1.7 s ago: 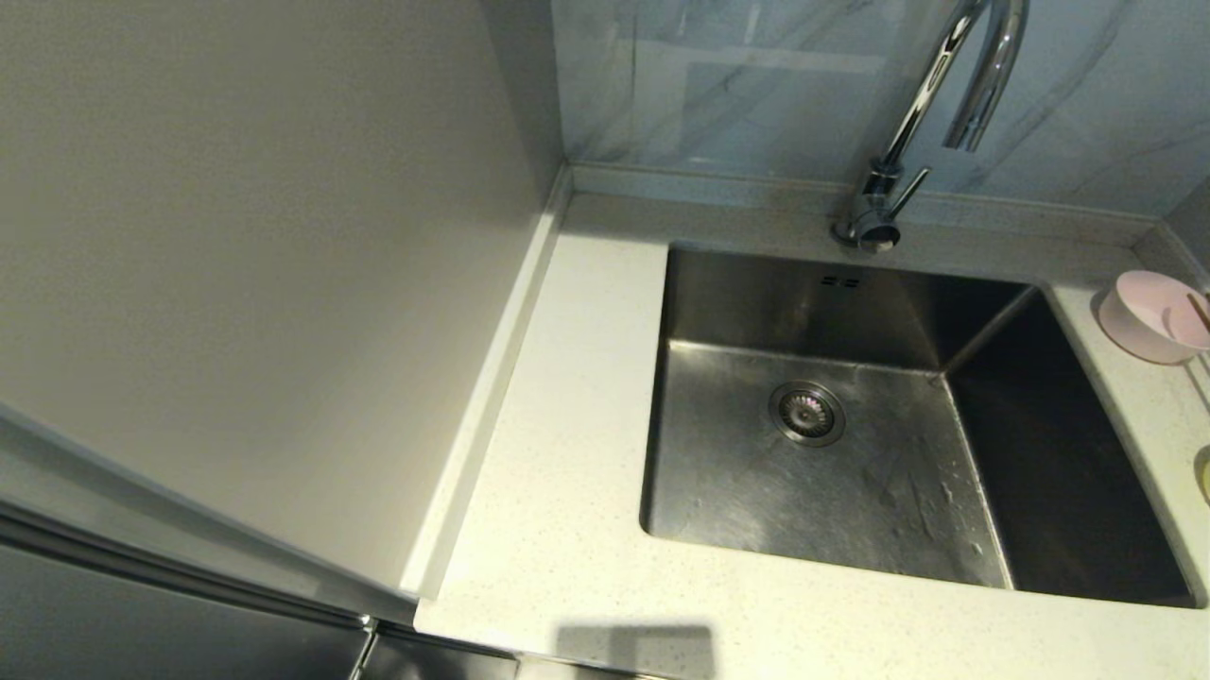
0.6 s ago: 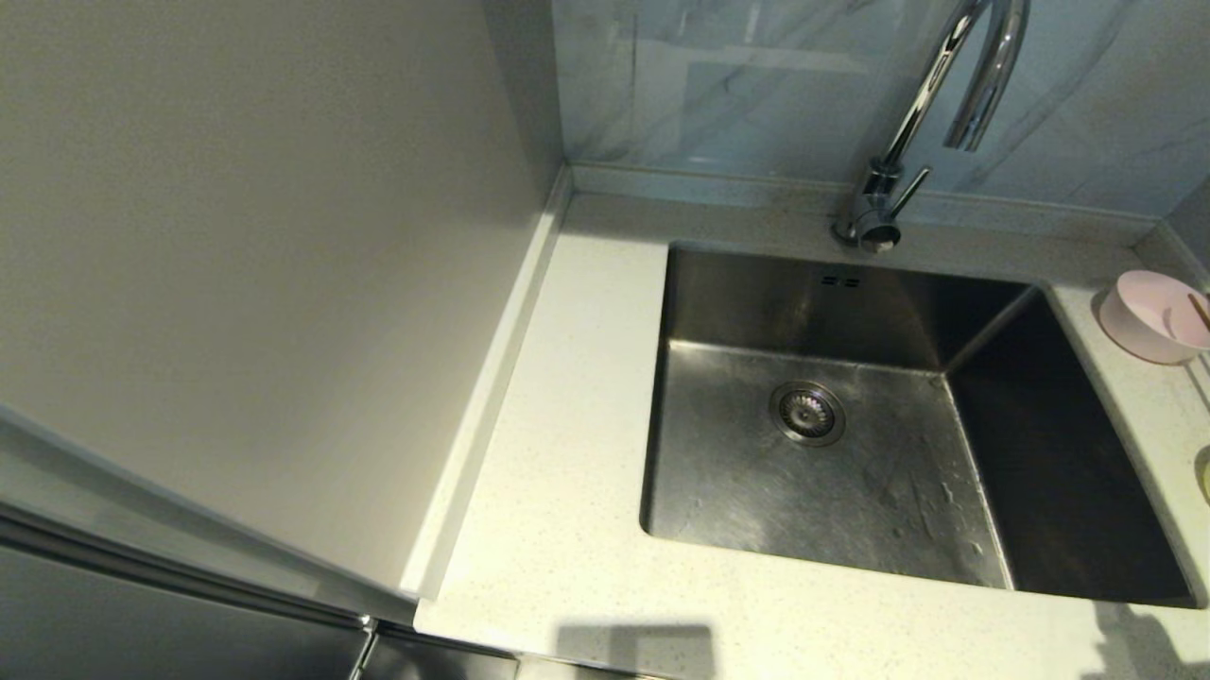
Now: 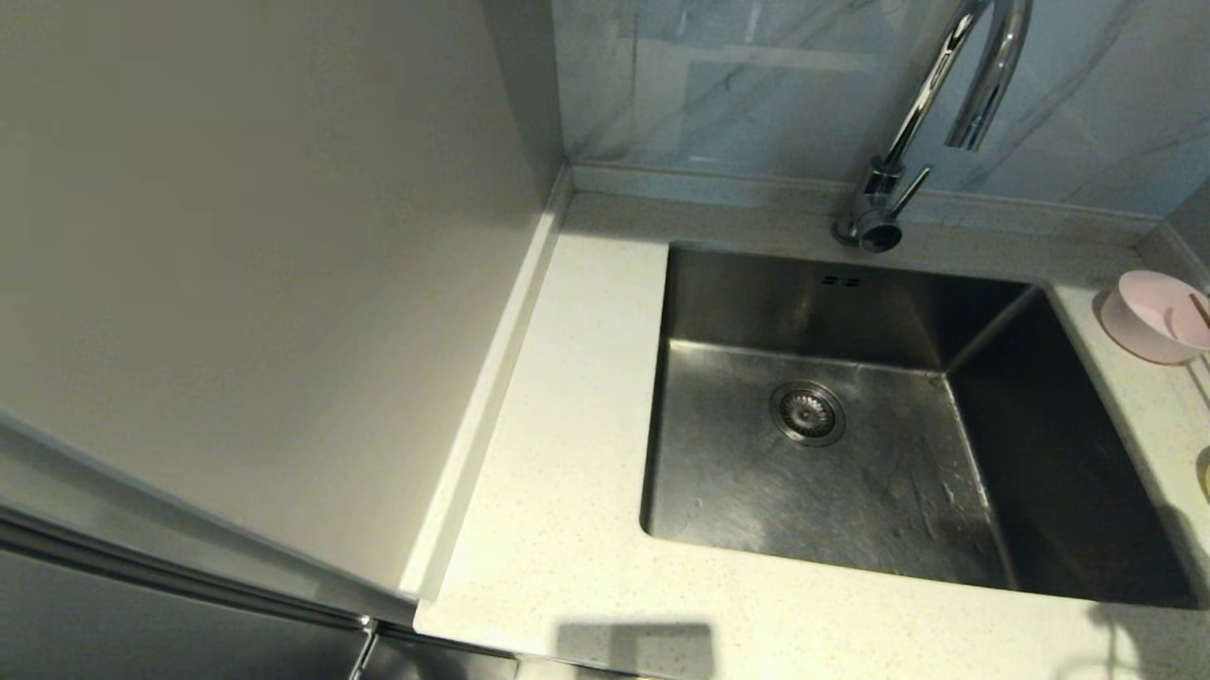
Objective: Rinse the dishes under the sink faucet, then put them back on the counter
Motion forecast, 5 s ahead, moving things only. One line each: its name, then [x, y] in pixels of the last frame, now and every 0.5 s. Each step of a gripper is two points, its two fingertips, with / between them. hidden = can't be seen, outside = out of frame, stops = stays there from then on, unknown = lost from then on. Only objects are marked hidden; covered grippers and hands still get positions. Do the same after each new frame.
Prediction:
robot's right gripper: outside outside outside outside [1197, 386]/outside [1194, 389]/outside [1195, 383]/outside outside outside outside outside

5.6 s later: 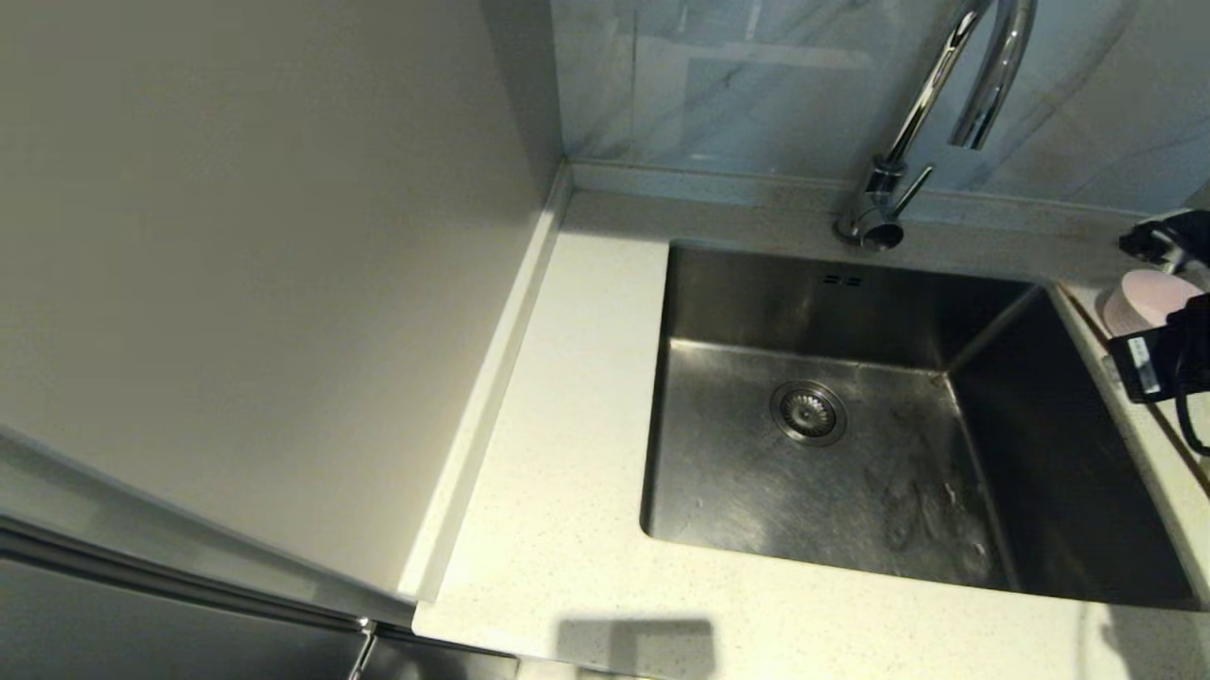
wooden chopstick: [1140, 393] [1032, 439] [942, 440] [945, 453] [948, 465] stops
robot's right gripper: [1112, 373]/[1118, 372] [1009, 411]/[1015, 411] [933, 419]/[938, 419] [902, 430]/[931, 428] [899, 413]/[963, 407] [1078, 341]/[1184, 303] [1175, 335]/outside [1200, 358]/outside [1206, 378]/outside [1208, 383]/outside outside

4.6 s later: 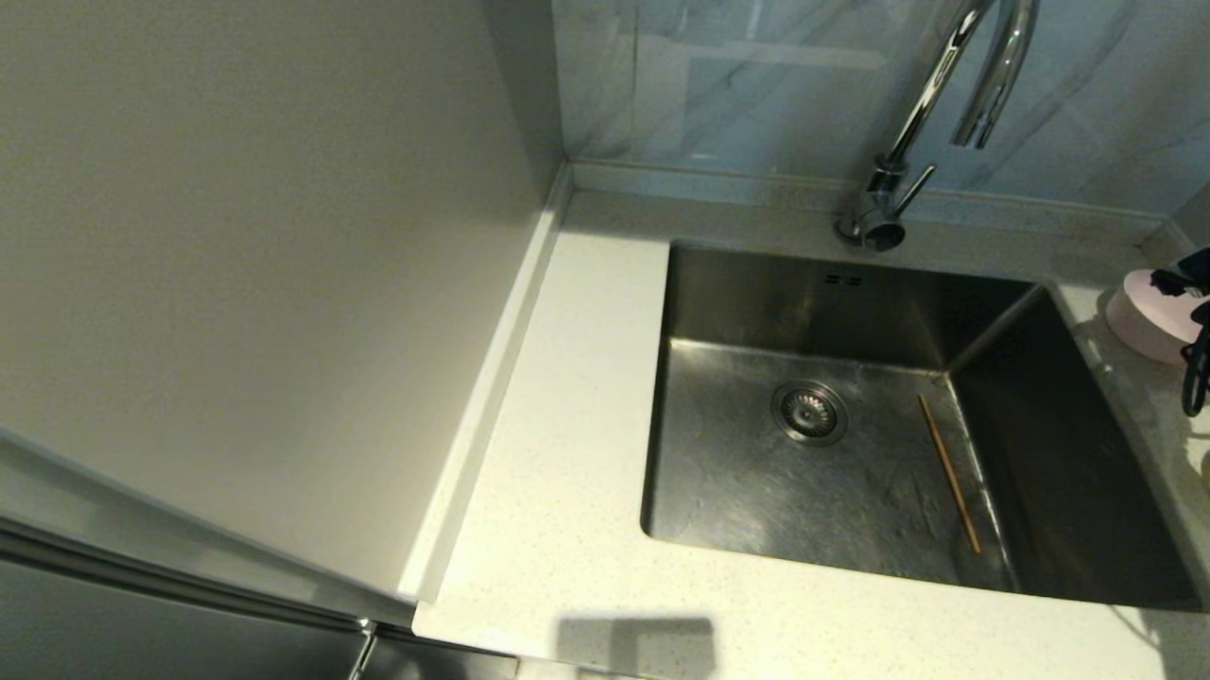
yellow bowl: [1204, 476] [1204, 476] [1204, 476] [1204, 476] [1204, 476] [1204, 476] [1204, 476] [1204, 476] hidden hidden [1146, 414]
robot's right gripper: outside outside outside outside outside [1196, 397]/outside [1208, 440]/outside [1197, 489]/outside outside outside [1156, 450]/[1159, 450]

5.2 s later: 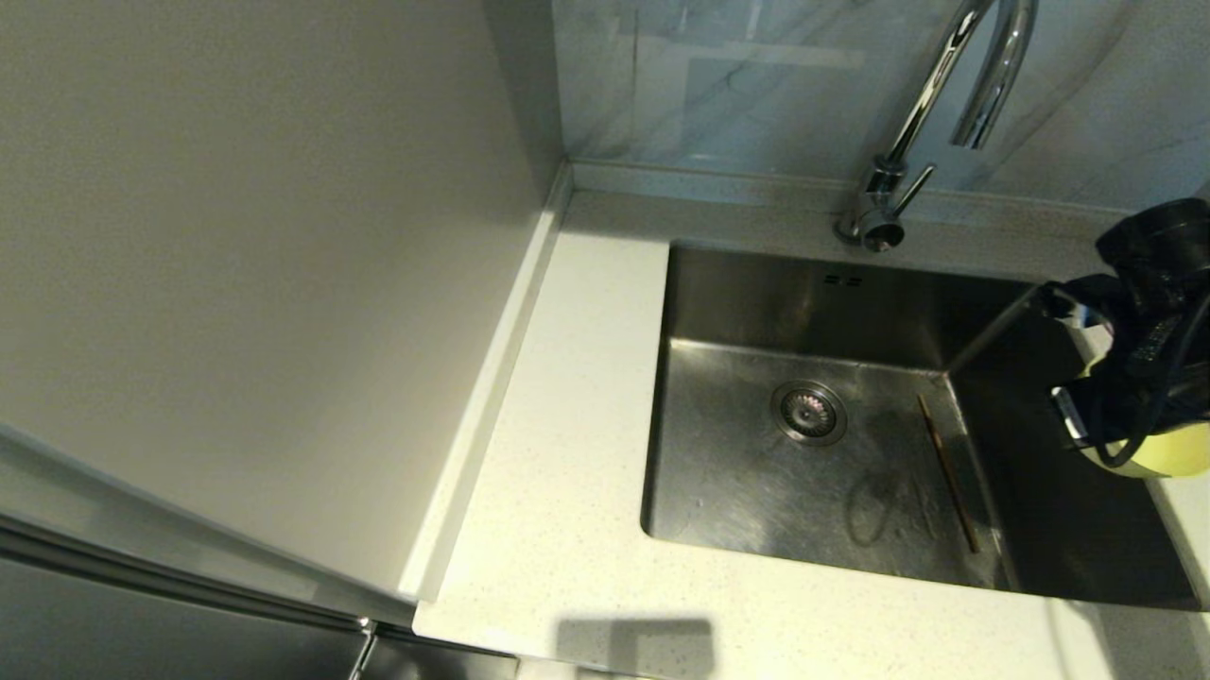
yellow bowl: [1146, 414] [999, 392] [945, 420] [924, 446] [906, 462] stops
robot's right gripper: [1073, 434]/[1076, 433] [929, 410]/[931, 409] [895, 450]/[897, 449] [882, 474]/[884, 473] [855, 491]/[891, 470] [902, 416]/[964, 385] [1049, 297]/[1051, 296] [1098, 288]/[1123, 279] [1076, 309]/[1154, 285] [1077, 314]/[1174, 289] [1070, 327]/[1171, 301]

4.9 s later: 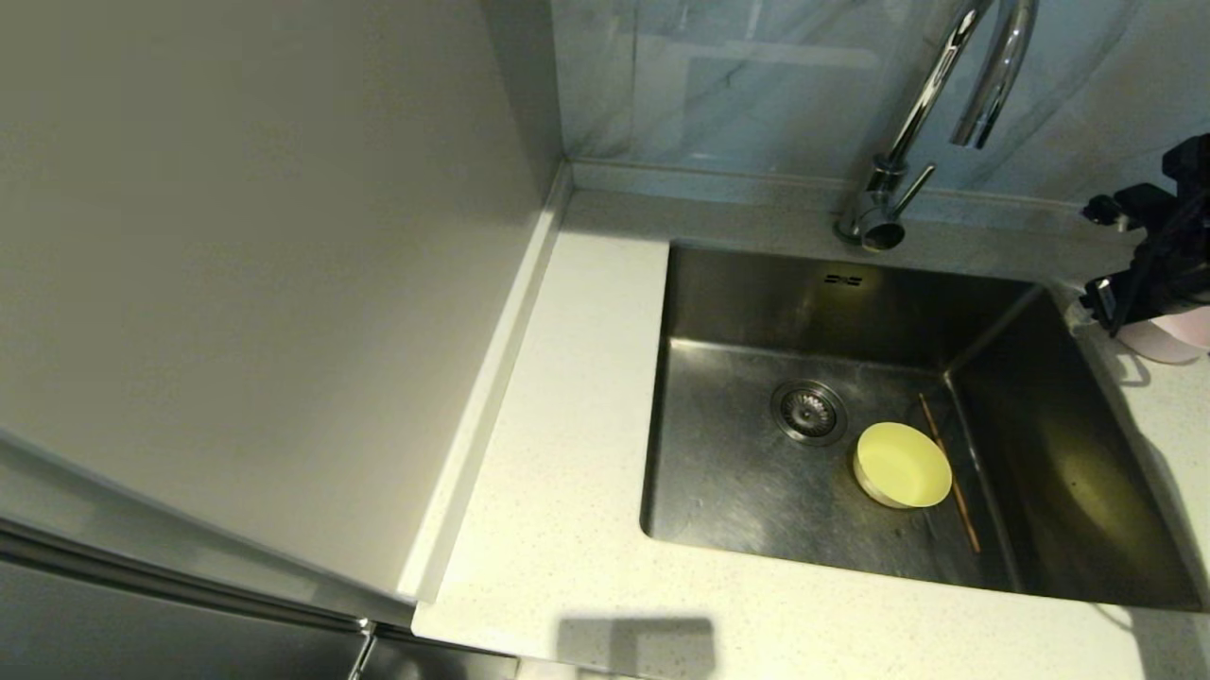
pink bowl: [1165, 315] [1167, 315] [1168, 310] [1160, 291] [1038, 337] [957, 365] [883, 390] [814, 418] [768, 440] [755, 420] [764, 427]
robot's right gripper: [1072, 326]/[1173, 300] [1077, 334]/[1163, 312] [1123, 313]/[1127, 312] [1105, 294]/[1107, 293] [990, 339]/[993, 339] [881, 395]/[883, 394] [793, 412]/[795, 411] [785, 445]/[795, 438] [773, 446]/[814, 416] [921, 375]/[999, 335] [1143, 386]/outside

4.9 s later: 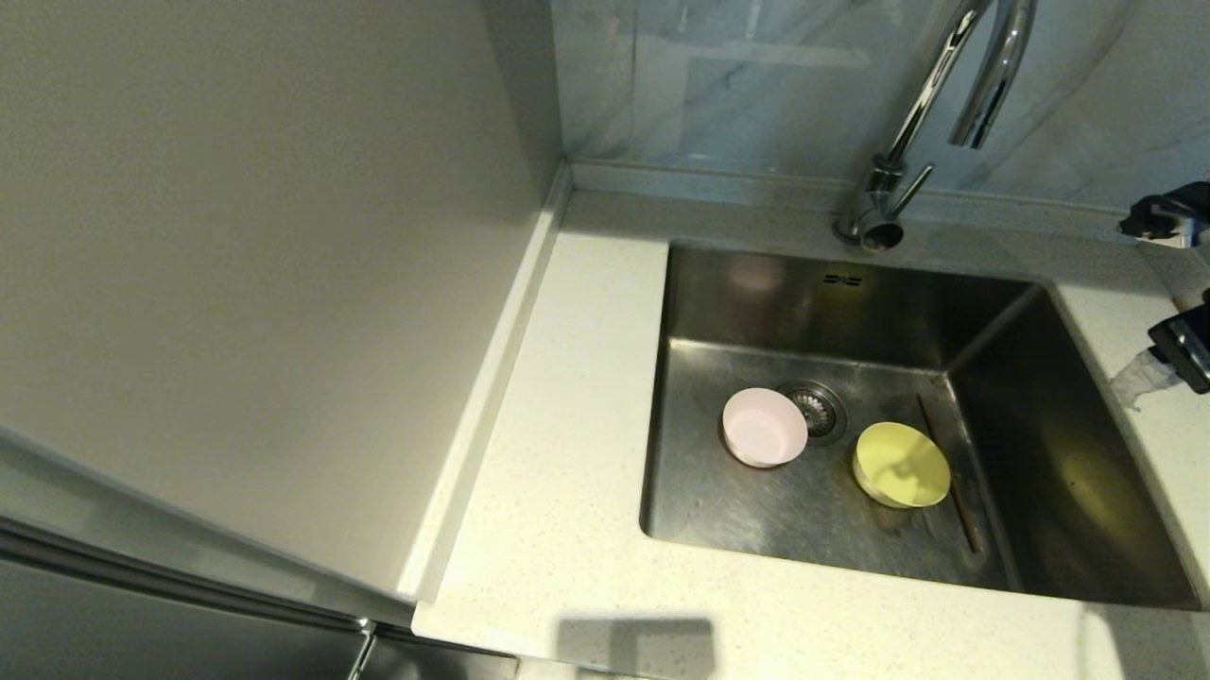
robot's right gripper: [1117, 393]/outside [1186, 350]/[1189, 349] [1188, 350]/[1191, 350] [1173, 353]/outside [1168, 351]/outside [1167, 370]/outside [1145, 378]/outside [1119, 384]/[1207, 368] [1117, 389]/[1205, 375] [1111, 387]/[1199, 379] [1109, 383]/[1193, 384]

